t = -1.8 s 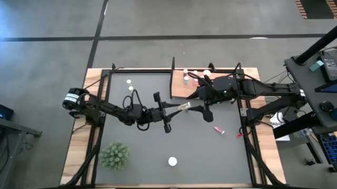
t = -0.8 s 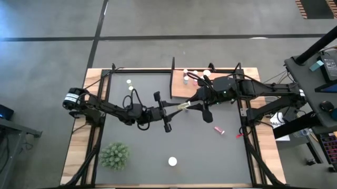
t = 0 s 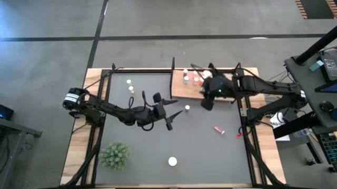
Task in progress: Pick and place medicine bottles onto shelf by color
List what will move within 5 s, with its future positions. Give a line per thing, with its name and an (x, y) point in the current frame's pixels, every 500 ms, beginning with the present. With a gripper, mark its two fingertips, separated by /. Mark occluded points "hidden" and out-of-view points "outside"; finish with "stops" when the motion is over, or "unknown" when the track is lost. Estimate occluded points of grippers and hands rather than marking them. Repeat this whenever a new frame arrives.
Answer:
pale green medicine bottle: (203, 91) (211, 79) hidden hidden hidden hidden hidden (217, 77) stops
robot's left gripper: (178, 101)/(182, 110) (178, 103)/(182, 112) (178, 104)/(181, 112) (177, 103)/(181, 112) (177, 101)/(181, 110) (177, 101)/(181, 109) (177, 101)/(181, 109) (161, 88)/(168, 94) (145, 83)/(152, 87) (141, 85)/(147, 90) (128, 87)/(134, 91)
robot's right gripper: (199, 93)/(201, 89) (214, 80)/(217, 77) (217, 80)/(219, 77) (220, 79)/(222, 76) (218, 79)/(220, 76) (217, 78)/(220, 75) (217, 77)/(220, 73) (220, 68)/(224, 65) (215, 69)/(219, 65) (210, 73)/(213, 69) (209, 75)/(212, 70)

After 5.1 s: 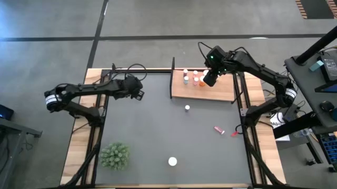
pale green medicine bottle: hidden hidden hidden hidden hidden (160, 107) (166, 112) (176, 119) (179, 121) stops
robot's left gripper: (129, 87)/(136, 90) (128, 86)/(135, 88) (129, 86)/(135, 88) (130, 87)/(134, 88) (135, 90)/(138, 91) (154, 100)/(157, 102) (167, 112)/(170, 115) (178, 117)/(180, 120) (181, 118)/(183, 121) stops
robot's right gripper: (209, 74)/(212, 70) (209, 74)/(212, 70) (209, 74)/(212, 70) (209, 74)/(212, 70) (209, 74)/(212, 70) (209, 74)/(212, 70) (208, 75)/(212, 71) (200, 90)/(202, 84) (199, 95)/(200, 89) stops

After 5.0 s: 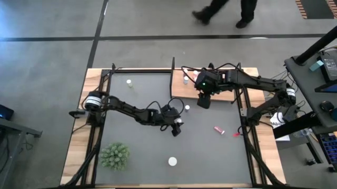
robot's left gripper: (181, 118)/(183, 123) (169, 112)/(172, 118) (157, 113)/(160, 118) stops
robot's right gripper: (199, 95)/(201, 89) (193, 105)/(194, 99) (183, 123)/(183, 117) (179, 126)/(179, 118) (178, 125)/(177, 117) (178, 123)/(178, 116) (178, 122)/(178, 118) (179, 122)/(179, 117) (185, 114)/(185, 110) (196, 105)/(197, 100) (209, 88)/(212, 85)

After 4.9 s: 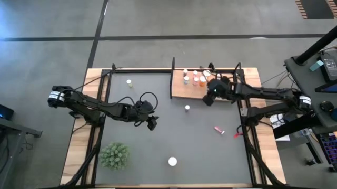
robot's left gripper: (155, 112)/(159, 117) (155, 112)/(159, 116) (155, 112)/(159, 116) (155, 112)/(159, 116) (155, 111)/(159, 116) (155, 111)/(159, 116) (148, 94)/(153, 98) (133, 80)/(139, 81) (127, 79)/(133, 79) stops
robot's right gripper: (207, 91)/(209, 88) (212, 83)/(215, 82) (214, 82)/(217, 80) (215, 83)/(218, 81) (215, 83)/(219, 81) (213, 79)/(219, 75) (207, 73)/(212, 69) (206, 71)/(211, 66) stops

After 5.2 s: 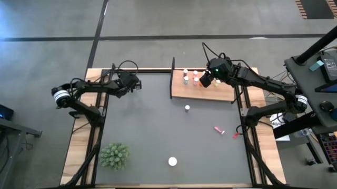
pale green medicine bottle: hidden hidden hidden (163, 109) (170, 112) (175, 115) stops
robot's left gripper: (128, 82)/(131, 81) (134, 84)/(137, 85) (155, 102)/(156, 104) (166, 109)/(167, 112) (176, 113)/(177, 116) (176, 113)/(177, 116) (176, 113)/(177, 116) (177, 113)/(178, 116) (177, 113)/(178, 116) (176, 112)/(178, 116) (176, 108)/(180, 116)
robot's right gripper: (205, 70)/(210, 66) (205, 71)/(210, 67) (205, 71)/(210, 67) (198, 85)/(202, 80) (192, 101)/(195, 95) stops

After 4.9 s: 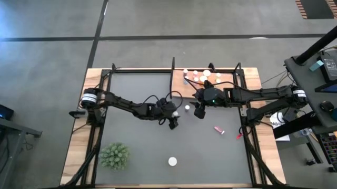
robot's left gripper: (176, 109)/(179, 116) (164, 107)/(168, 115) (154, 109)/(159, 116) stops
robot's right gripper: (190, 102)/(192, 96) (185, 105)/(187, 98) (176, 113)/(177, 107) (173, 114)/(174, 108) (173, 116)/(174, 110) (173, 116)/(174, 111) (174, 114)/(175, 110) (190, 96)/(193, 92) (208, 91)/(212, 89) (213, 89)/(217, 88) (215, 90)/(219, 88)

